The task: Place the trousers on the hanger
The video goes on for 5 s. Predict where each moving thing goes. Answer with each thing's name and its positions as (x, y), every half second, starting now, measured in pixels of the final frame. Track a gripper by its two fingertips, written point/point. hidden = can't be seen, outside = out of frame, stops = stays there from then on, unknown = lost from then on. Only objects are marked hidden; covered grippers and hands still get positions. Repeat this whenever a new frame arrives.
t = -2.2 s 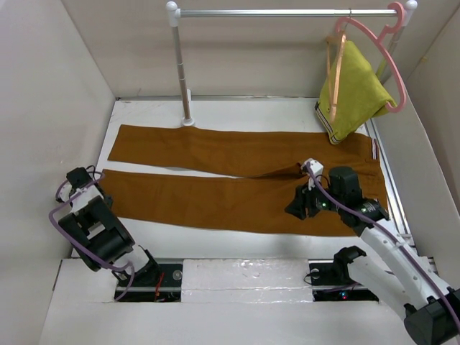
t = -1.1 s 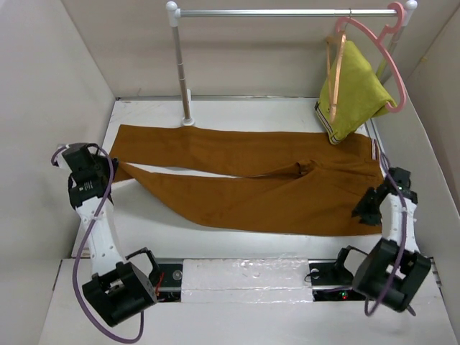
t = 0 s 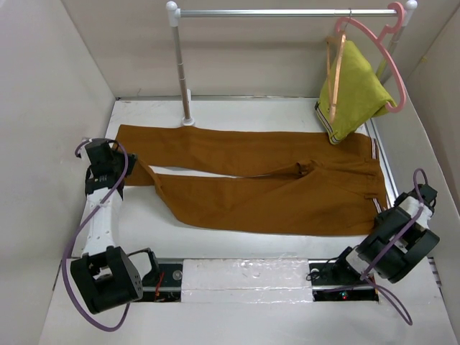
brown trousers: (260, 180) (259, 170) (257, 154) (255, 149) (256, 149) (256, 149) (256, 148) (257, 151) (249, 169) (240, 181) (236, 181)
robot's left gripper: (134, 157)/(135, 156) (113, 143)/(114, 142) (107, 132)/(108, 130) (126, 120)/(128, 117) (122, 148)/(136, 134) (132, 167)/(142, 153) (136, 161)/(139, 157) (133, 158)/(134, 157) (111, 180)/(113, 179) (117, 162)/(130, 149) (205, 177)/(207, 176)
robot's right gripper: (378, 229)/(378, 230) (403, 179)/(403, 179) (383, 137)/(383, 137) (371, 124)/(373, 125) (367, 128)/(379, 138) (366, 152)/(376, 162) (361, 160)/(370, 171) (365, 161)/(366, 162) (363, 189)/(365, 192) (358, 164)/(370, 171) (339, 187)/(343, 190)

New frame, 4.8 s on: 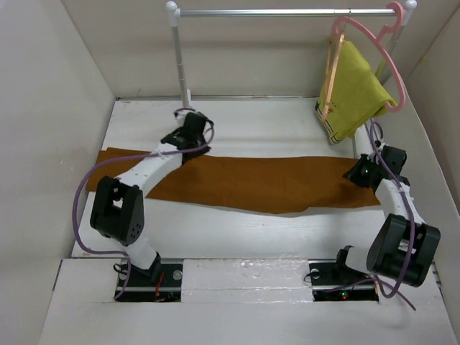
brown trousers: (236, 181) (236, 181) (236, 181) (236, 181) (236, 178) (239, 176) (241, 176) (231, 178) (205, 183) (193, 188) (193, 188)
robot's left gripper: (198, 150)/(202, 148) (197, 183)/(199, 182) (237, 177)/(239, 177) (235, 194)/(236, 194) (234, 196)/(235, 196) (266, 206)/(267, 206) (284, 218)/(286, 218) (216, 183)/(225, 180) (132, 122)/(141, 112) (127, 135)/(140, 124) (157, 183)/(165, 177)
robot's right gripper: (344, 175)/(344, 175) (357, 167)/(371, 175) (366, 193)/(377, 211) (370, 191)/(371, 192) (343, 162)/(345, 162) (311, 149)/(313, 149) (293, 126)/(294, 126) (269, 125)/(270, 124) (174, 136)/(176, 134) (185, 181)/(187, 180) (238, 161)/(241, 158)

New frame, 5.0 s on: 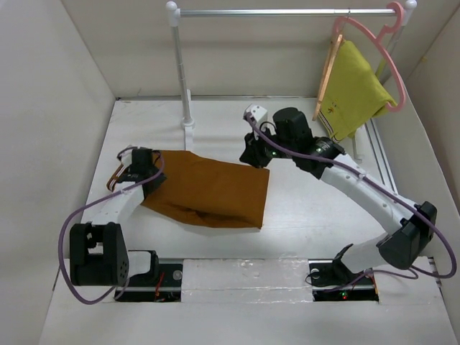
wooden hanger: (328, 70) (333, 70) (329, 70) (333, 71) (331, 66) (319, 77) (293, 104) (283, 123) (276, 155) (267, 191) (262, 194)
robot's left gripper: (154, 185)/(161, 179) (158, 178)/(163, 172) (215, 165)/(216, 164) (218, 167)/(224, 166) (238, 123)/(252, 120) (268, 92)/(286, 89) (280, 104)/(300, 100) (278, 113)/(286, 111) (264, 153)/(267, 152) (263, 183)/(266, 183) (256, 188)/(259, 187)
robot's right gripper: (240, 158)/(242, 156) (316, 70)/(337, 63) (314, 89)/(335, 86) (322, 96)/(329, 96) (336, 90)/(338, 89) (338, 109)/(341, 109) (307, 137)/(309, 136) (298, 151)/(300, 150) (288, 180)/(307, 168) (277, 188)/(277, 188) (263, 192)/(271, 189)

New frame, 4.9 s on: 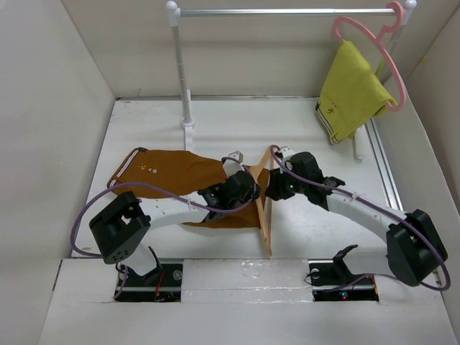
brown trousers: (193, 188) (193, 188) (194, 188) (210, 184) (247, 184) (245, 185) (247, 167) (261, 154) (261, 147) (268, 134) (303, 105)
wooden hanger: (262, 194) (262, 193) (260, 194) (249, 193) (231, 183) (233, 185) (242, 156) (252, 132) (257, 123) (269, 107) (302, 72)
robot's left gripper: (257, 188)/(260, 188) (256, 189)/(259, 189) (256, 191)/(258, 190) (245, 188)/(248, 188) (226, 176)/(229, 176) (230, 177)/(233, 177) (239, 148)/(242, 147) (250, 106)/(253, 106) (253, 117)/(256, 117) (236, 80)/(269, 79) (203, 96)/(236, 93)
robot's right gripper: (265, 193)/(272, 190) (258, 196)/(265, 194) (257, 201)/(258, 201) (282, 175)/(282, 175) (317, 179)/(317, 179) (310, 183)/(310, 183) (292, 166)/(307, 162) (255, 143)/(268, 130) (239, 151)/(241, 151) (249, 132)/(252, 132) (291, 76)/(292, 77)

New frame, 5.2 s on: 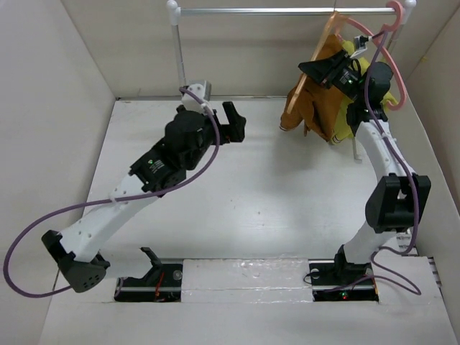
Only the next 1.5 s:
brown trousers: (319, 93) (302, 97) (314, 101) (314, 101)
wooden hanger: (316, 59) (307, 68) (318, 68) (323, 68)
robot's left gripper: (214, 119)/(245, 118) (217, 129)/(247, 128) (221, 131)/(250, 130) (221, 119)/(251, 116)
robot's right gripper: (300, 63)/(301, 64) (298, 64)/(298, 66) (306, 71)/(306, 72) (321, 64)/(331, 68)

